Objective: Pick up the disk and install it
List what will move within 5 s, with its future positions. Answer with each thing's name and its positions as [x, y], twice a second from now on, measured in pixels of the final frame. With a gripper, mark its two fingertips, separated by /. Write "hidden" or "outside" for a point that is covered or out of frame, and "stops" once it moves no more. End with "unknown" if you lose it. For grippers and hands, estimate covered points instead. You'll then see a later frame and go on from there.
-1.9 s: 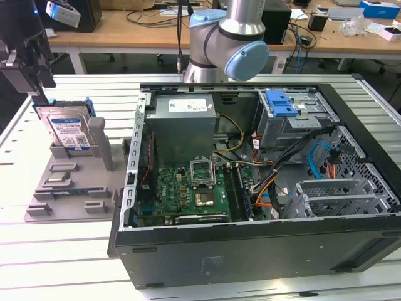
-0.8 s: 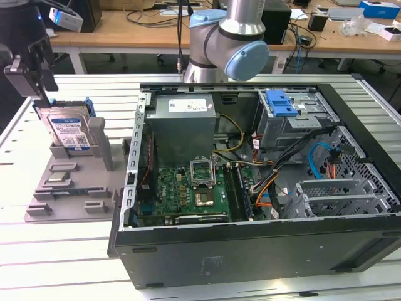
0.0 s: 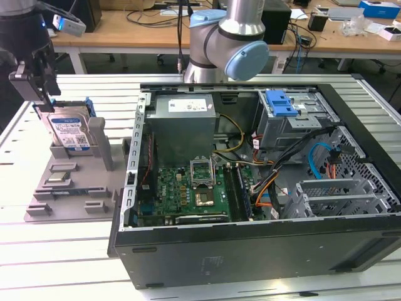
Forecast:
gripper: [55, 96]/[48, 111] [57, 100]/[51, 115] [60, 104]/[54, 120] [63, 106]/[58, 121] [65, 107]/[59, 122] [65, 109]/[59, 123] [64, 112]/[61, 121] stops

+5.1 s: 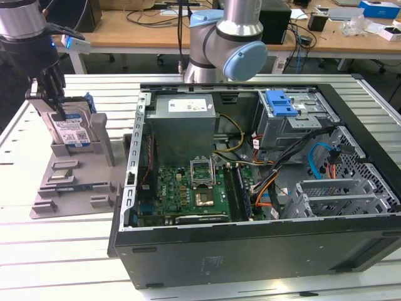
hard disk in blue caddy: [69, 123] [67, 119] [65, 115] [63, 111] [61, 107] [60, 103] [58, 98] [56, 93] [53, 86] [51, 80] [48, 73]
gripper: [63, 112]/[60, 120] [62, 108]/[59, 116] [60, 104]/[57, 112] [58, 99]/[55, 107] [56, 93]/[52, 100] [53, 88]/[50, 96] [52, 83]/[48, 91] [49, 78]/[45, 86] [46, 70]/[42, 78] [44, 64]/[39, 71] [41, 57]/[36, 65]

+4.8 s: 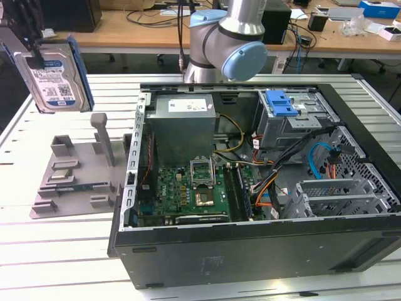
hard disk in blue caddy: [49, 76] [47, 68] [44, 60] [42, 52] [39, 45] [37, 37] [34, 30] [31, 24] [31, 24] [36, 24] [43, 24]
gripper: [42, 60]/[38, 67] [39, 53]/[35, 60] [36, 46]/[32, 53] [34, 40]/[29, 47] [29, 28]/[24, 35] [24, 17]/[19, 23] [20, 6]/[14, 12] [18, 1]/[12, 7] [18, 1]/[11, 6] [23, 1]/[17, 6] [33, 1]/[28, 6]

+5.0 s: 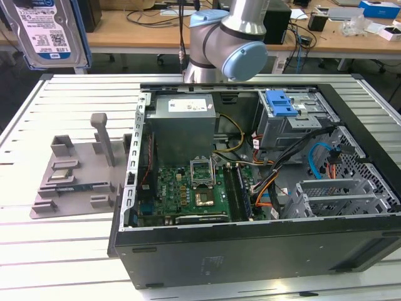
hard disk in blue caddy: [43, 24] [55, 24] [67, 24] [79, 24] [90, 24] [108, 24] [121, 24] [135, 24] [149, 24] [161, 24] [173, 24]
gripper: [33, 1]/[28, 6] [46, 1]/[41, 7] [55, 1]/[51, 7] [68, 1]/[64, 7] [79, 1]/[75, 7] [95, 1]/[92, 7] [110, 2]/[108, 7] [126, 2]/[125, 8] [138, 2]/[137, 8] [153, 2]/[153, 8] [165, 3]/[166, 8]

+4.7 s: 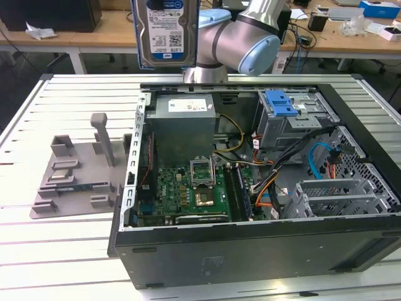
hard disk in blue caddy: [166, 24] [178, 24] [190, 24] [200, 24] [207, 24] [214, 24] [215, 28] [216, 31] [217, 34] [218, 37] [219, 40]
gripper: [158, 3]/[158, 8] [170, 3]/[171, 8] [180, 3]/[182, 9] [190, 3]/[192, 9] [200, 3]/[202, 9] [205, 4]/[207, 10] [205, 6]/[208, 12] [206, 10]/[209, 16] [207, 12]/[210, 19] [208, 15]/[210, 21] [209, 18]/[211, 25]

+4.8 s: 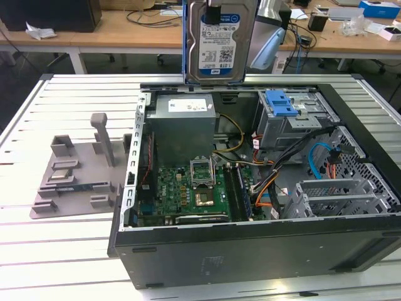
hard disk in blue caddy: [219, 38] [220, 43] [221, 48] [223, 52] [224, 56] [225, 59] [226, 65] [228, 68] [229, 72] [230, 76] [232, 82]
gripper: [208, 16]/[211, 23] [209, 21]/[212, 28] [210, 25]/[213, 32] [211, 28]/[214, 36] [212, 31]/[215, 40] [213, 35]/[216, 44] [214, 38]/[217, 48] [215, 42]/[218, 52] [216, 45]/[219, 55] [216, 49]/[220, 59] [217, 52]/[221, 64]

